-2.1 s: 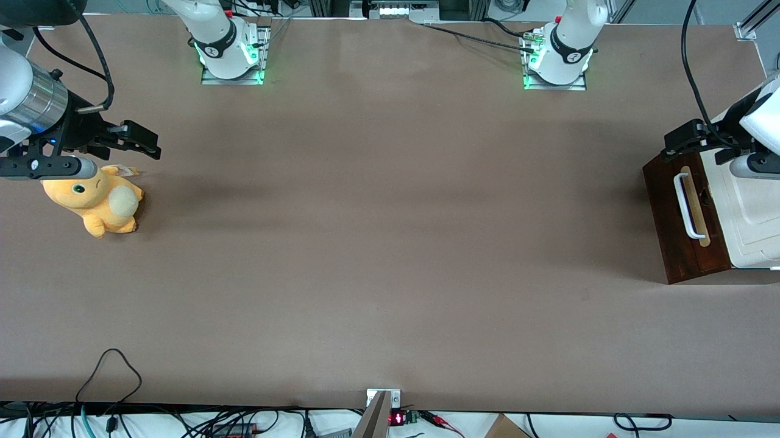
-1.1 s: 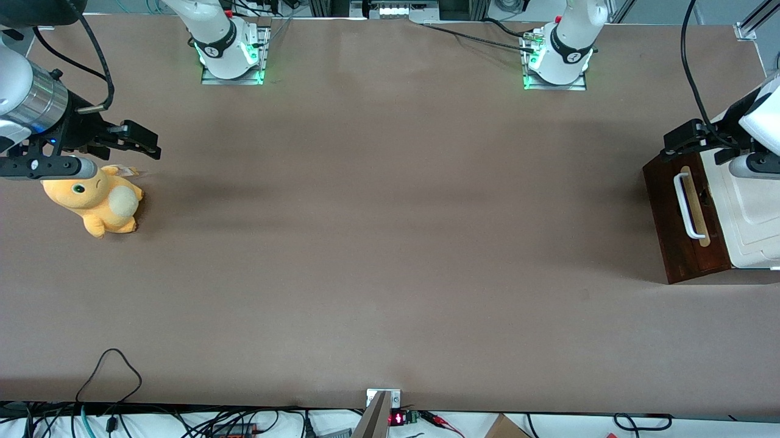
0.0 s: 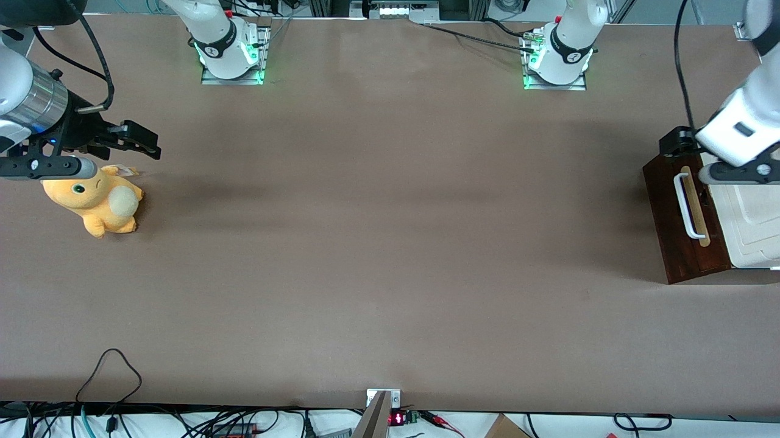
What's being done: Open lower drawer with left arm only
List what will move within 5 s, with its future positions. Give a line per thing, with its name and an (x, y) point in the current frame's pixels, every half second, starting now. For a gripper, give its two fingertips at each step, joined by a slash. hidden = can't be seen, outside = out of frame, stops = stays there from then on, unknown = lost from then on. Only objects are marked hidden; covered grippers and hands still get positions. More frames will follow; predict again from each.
gripper: (670, 158)/(728, 157) (660, 169)/(714, 159) (643, 170)/(685, 159) (641, 176)/(675, 169) (650, 188)/(680, 183) (668, 202)/(699, 198) (675, 206)/(706, 201) (675, 204)/(702, 196) (682, 204)/(700, 198) (688, 202)/(696, 200) (690, 202)/(696, 200)

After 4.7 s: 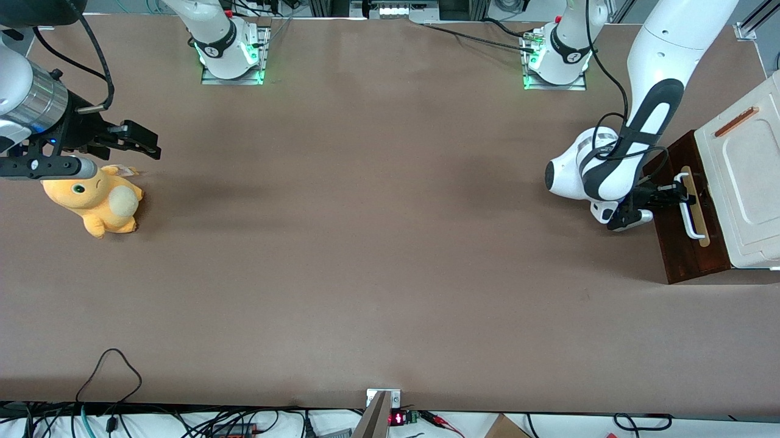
wooden drawer with white handle: (731, 207) (715, 207) (698, 208) (682, 209) stops
gripper: (690, 202)/(696, 200) (686, 203)/(691, 201) (653, 206)/(658, 204) (633, 209)/(639, 207) (615, 215)/(640, 207) (597, 213)/(638, 204) (608, 182)/(657, 174) (647, 161)/(696, 155) (653, 165)/(701, 162) (657, 165)/(706, 162) (662, 164)/(713, 162)

